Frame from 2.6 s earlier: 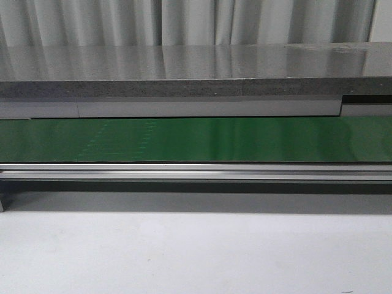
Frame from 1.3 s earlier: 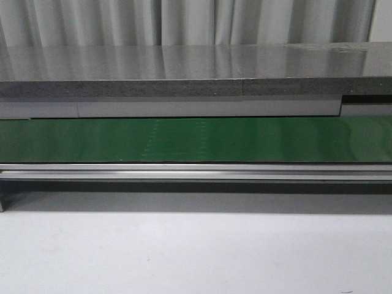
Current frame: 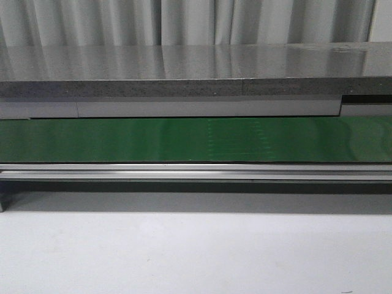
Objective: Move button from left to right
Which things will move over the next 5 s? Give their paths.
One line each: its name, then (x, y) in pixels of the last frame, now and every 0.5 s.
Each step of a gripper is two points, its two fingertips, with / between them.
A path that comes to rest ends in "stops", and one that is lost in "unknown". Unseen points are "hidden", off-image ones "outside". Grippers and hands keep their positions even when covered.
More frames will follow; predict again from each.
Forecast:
black push button with yellow cap: hidden hidden hidden hidden hidden hidden hidden hidden hidden (1, 130) (18, 133)

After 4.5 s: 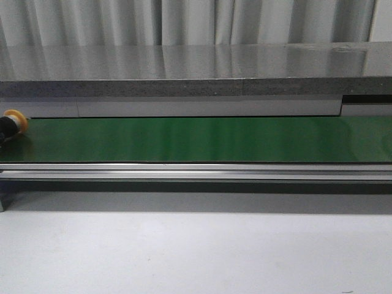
black push button with yellow cap: (1, 130) (18, 133) (42, 133) (66, 133) (94, 133) (121, 133) (148, 133) (174, 133) (200, 132) (227, 132) (252, 132)
robot's right gripper: outside outside outside outside outside outside outside outside outside outside (346, 67)/outside

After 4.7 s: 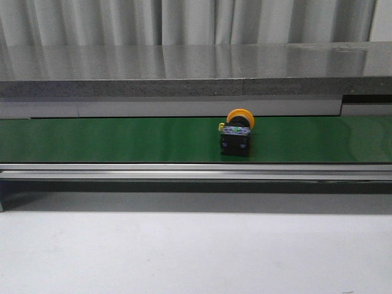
black push button with yellow cap: (237, 132) (263, 132) (283, 132) (304, 131) hidden hidden hidden hidden hidden hidden hidden
robot's right gripper: outside (311, 82)/(358, 86) (283, 106)/(325, 110) (291, 136)/(318, 137) (338, 81)/(367, 77) outside outside outside outside outside outside

